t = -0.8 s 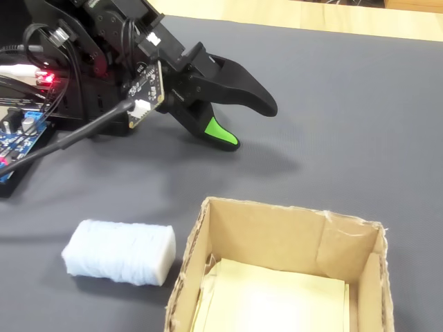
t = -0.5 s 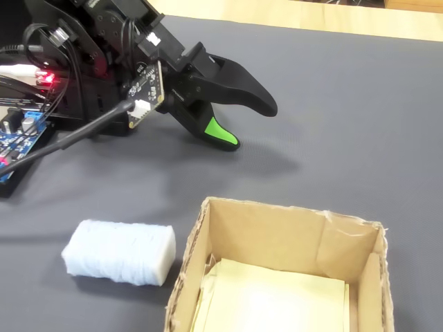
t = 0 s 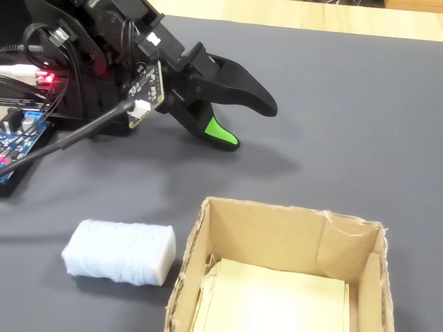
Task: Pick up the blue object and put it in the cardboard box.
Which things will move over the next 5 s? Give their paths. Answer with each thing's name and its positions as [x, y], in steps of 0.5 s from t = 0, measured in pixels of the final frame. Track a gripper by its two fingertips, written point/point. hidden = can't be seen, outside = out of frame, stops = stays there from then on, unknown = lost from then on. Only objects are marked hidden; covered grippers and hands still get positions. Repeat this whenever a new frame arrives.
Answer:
black robot gripper: [273, 113]/[237, 146] [273, 113]/[237, 146] [273, 113]/[237, 146] [273, 113]/[237, 146] [273, 117]/[238, 145] [290, 109]/[258, 131] [280, 111]/[252, 126] [223, 164]/[215, 162] [154, 227]/[168, 206] [123, 261]/[142, 223] [129, 280]/[140, 236]

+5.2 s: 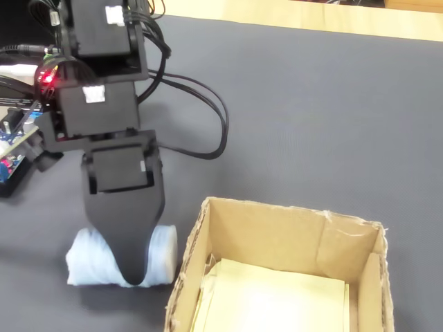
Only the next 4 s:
light blue yarn-wrapped block: [122, 256] [119, 246] [187, 204] [252, 167] [232, 289] [228, 313] stops
black robot gripper: [135, 282]/[141, 241] [141, 262]/[143, 234] [213, 205]/[200, 203] [285, 154]/[257, 174] [297, 157]/[265, 194] [352, 83]/[313, 134] [316, 82]/[278, 124] [282, 103]/[245, 138] [276, 107]/[239, 141]

